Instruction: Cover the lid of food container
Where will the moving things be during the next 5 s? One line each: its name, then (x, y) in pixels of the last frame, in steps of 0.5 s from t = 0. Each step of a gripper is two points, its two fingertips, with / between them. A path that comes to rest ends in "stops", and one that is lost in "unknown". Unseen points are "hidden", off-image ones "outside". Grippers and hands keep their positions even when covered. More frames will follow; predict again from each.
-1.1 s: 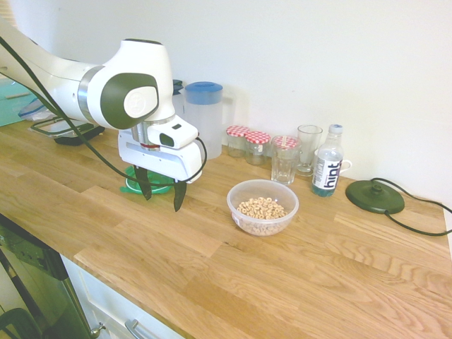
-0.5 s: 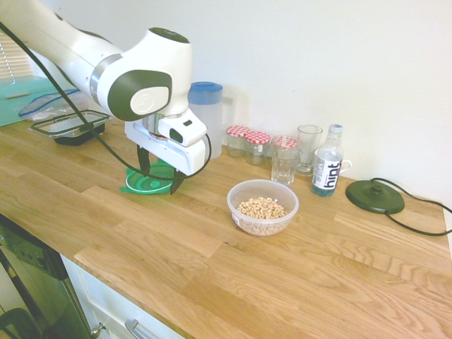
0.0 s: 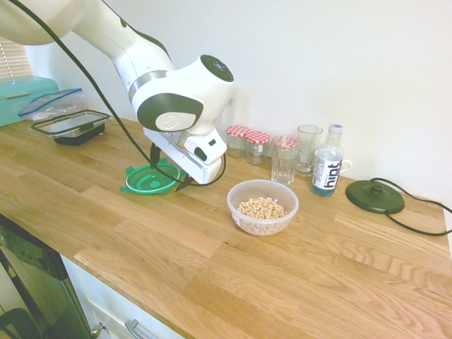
green plastic lid: (152, 178) (152, 178) (151, 177) (150, 177) (148, 177) (146, 176) (143, 176) (146, 153) (151, 128) (203, 120) (250, 130)
gripper: (178, 189)/(157, 168) (179, 193)/(159, 173) (170, 188)/(153, 168) (167, 188)/(152, 166) (167, 194)/(155, 175) (159, 192)/(153, 183) (155, 188)/(154, 187) (138, 166)/(137, 165) (155, 119)/(153, 118) (218, 98)/(217, 98) (256, 102)/(255, 104)

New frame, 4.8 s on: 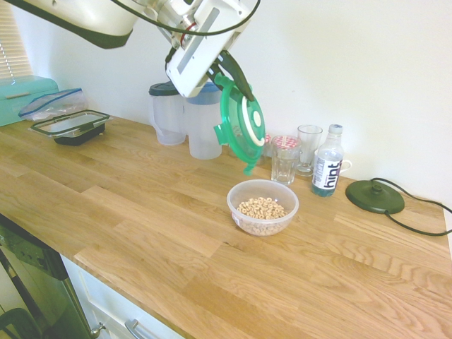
green plastic lid: (242, 123) (263, 141) (265, 165) (265, 176) (265, 178) (264, 179) (263, 183) (260, 187) (258, 189) (258, 192) (257, 196)
gripper: (248, 96)/(247, 98) (259, 114)/(258, 116) (256, 141)/(255, 143) (256, 153)/(256, 154) (257, 157)/(257, 158) (256, 156)/(256, 158) (256, 161)/(255, 163) (247, 156)/(245, 166) (236, 146)/(230, 169) (219, 126)/(199, 148) (194, 135)/(166, 141)

